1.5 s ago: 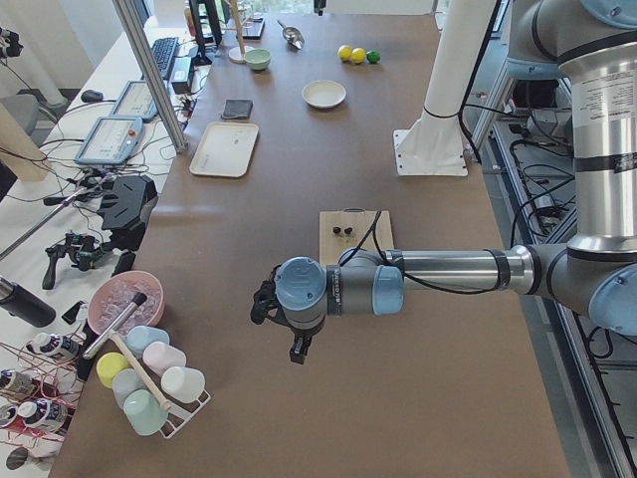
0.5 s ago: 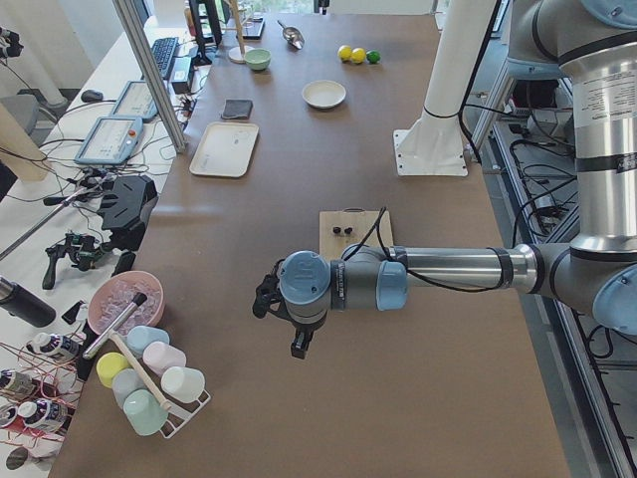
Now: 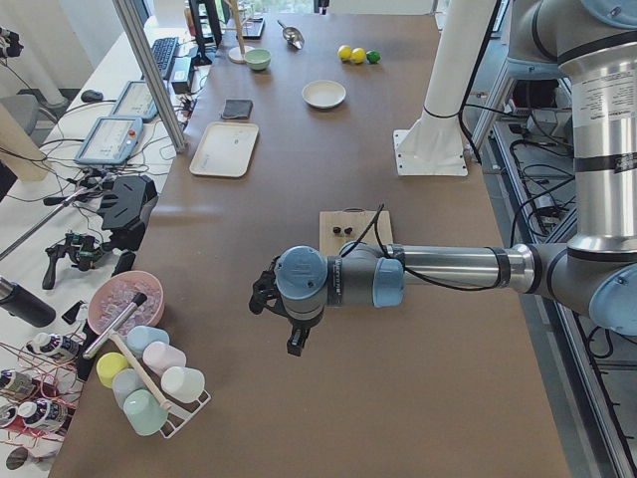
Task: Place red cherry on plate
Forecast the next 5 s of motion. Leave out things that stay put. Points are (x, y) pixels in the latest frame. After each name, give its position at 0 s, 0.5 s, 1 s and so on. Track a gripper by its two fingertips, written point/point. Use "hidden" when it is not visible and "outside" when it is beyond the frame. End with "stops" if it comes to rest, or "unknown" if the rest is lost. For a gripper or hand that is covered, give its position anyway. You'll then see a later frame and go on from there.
robot's left gripper: (300, 345)/(313, 310) (300, 346)/(313, 310) (301, 346)/(314, 311) (302, 347)/(314, 312) (301, 346)/(314, 310) (299, 343)/(313, 308) (297, 342)/(312, 307) (299, 343)/(313, 308) (300, 344)/(314, 310) (297, 340)/(311, 307) (288, 336)/(302, 303)
robot's right gripper: (324, 16)/(320, 9) (324, 16)/(320, 9) (324, 16)/(320, 9) (325, 16)/(321, 9) (325, 16)/(321, 9) (325, 17)/(321, 10) (325, 17)/(321, 10) (327, 20)/(322, 15) (326, 32)/(321, 28) (315, 47)/(312, 43) (309, 61)/(306, 56)

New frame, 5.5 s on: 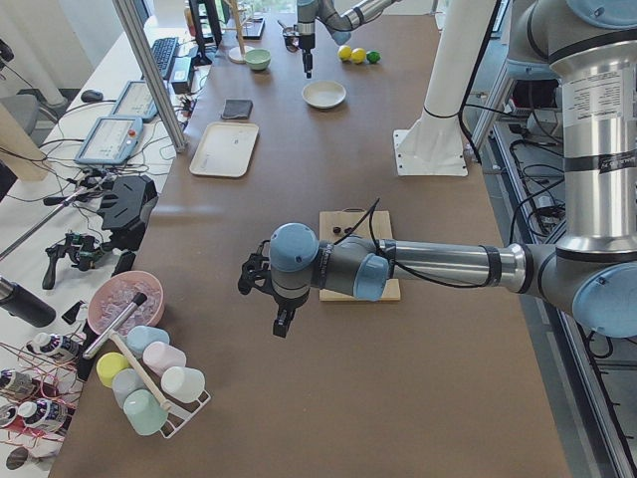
cream round plate: (323, 94) (323, 94) (321, 96) (314, 104) (314, 120) (316, 136) (319, 144) (322, 151) stops
robot's left gripper: (284, 329)/(296, 296) (283, 328)/(295, 295) (284, 329)/(295, 295) (280, 319)/(288, 284) (288, 278)/(292, 246) (316, 245)/(315, 220) (333, 240)/(334, 219) (335, 239)/(338, 222) (338, 236)/(341, 223) (339, 234)/(340, 228) (338, 220)/(338, 217)
robot's right gripper: (310, 79)/(307, 74) (315, 88)/(313, 84) (316, 90)/(316, 89) (313, 93)/(313, 92) (313, 112)/(313, 112) (320, 132)/(320, 131) (325, 140)/(325, 140) (323, 139)/(324, 136) (319, 126)/(320, 121) (319, 113)/(321, 109) (320, 89)/(321, 86)

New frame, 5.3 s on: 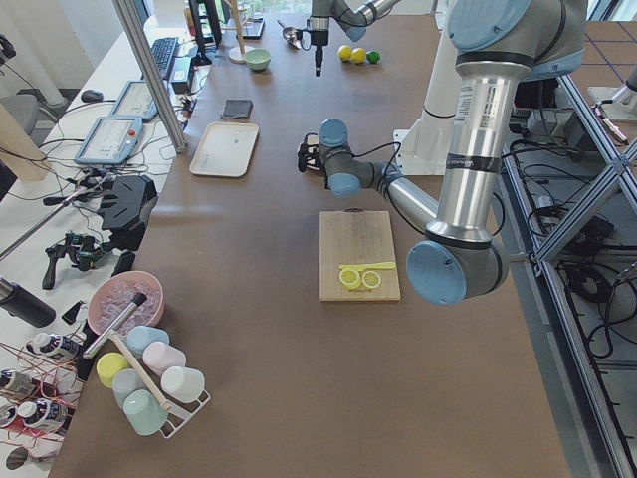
robot's left gripper: (331, 187)/(331, 184) (324, 154)/(324, 151) (324, 146)/(324, 143) (322, 150)/(322, 142) (306, 173)/(308, 154) (275, 239)/(287, 218) (262, 320)/(283, 293) (276, 350)/(296, 319) (279, 351)/(295, 318) (283, 345)/(295, 311) (283, 345)/(295, 310)
robot's right gripper: (319, 79)/(319, 75) (321, 68)/(320, 63) (322, 63)/(321, 58) (322, 62)/(321, 56) (316, 51)/(315, 45) (312, 35)/(309, 27) (314, 29)/(309, 21) stops

